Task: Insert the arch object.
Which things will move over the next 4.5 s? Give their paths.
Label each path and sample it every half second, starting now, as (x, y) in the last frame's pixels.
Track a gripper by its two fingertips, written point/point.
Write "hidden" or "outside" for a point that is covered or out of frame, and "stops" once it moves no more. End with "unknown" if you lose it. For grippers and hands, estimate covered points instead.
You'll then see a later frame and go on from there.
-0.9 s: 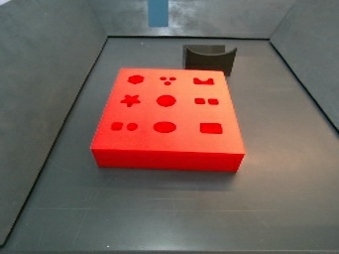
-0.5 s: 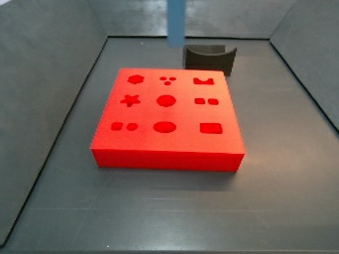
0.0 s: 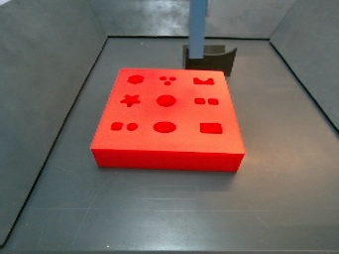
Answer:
blue arch peg: (198, 27) (208, 37) (208, 48) (207, 50) (209, 48) (211, 46) (209, 50) (209, 56) (208, 63) (204, 72)
gripper: (210, 14)/(186, 15) (222, 31)/(201, 29) (220, 45)/(202, 40) (216, 50)/(203, 43) (215, 48)/(207, 40) (213, 47)/(210, 39) (210, 50)/(210, 41) (213, 58)/(212, 49) (206, 61)/(205, 51) (206, 76)/(204, 66)

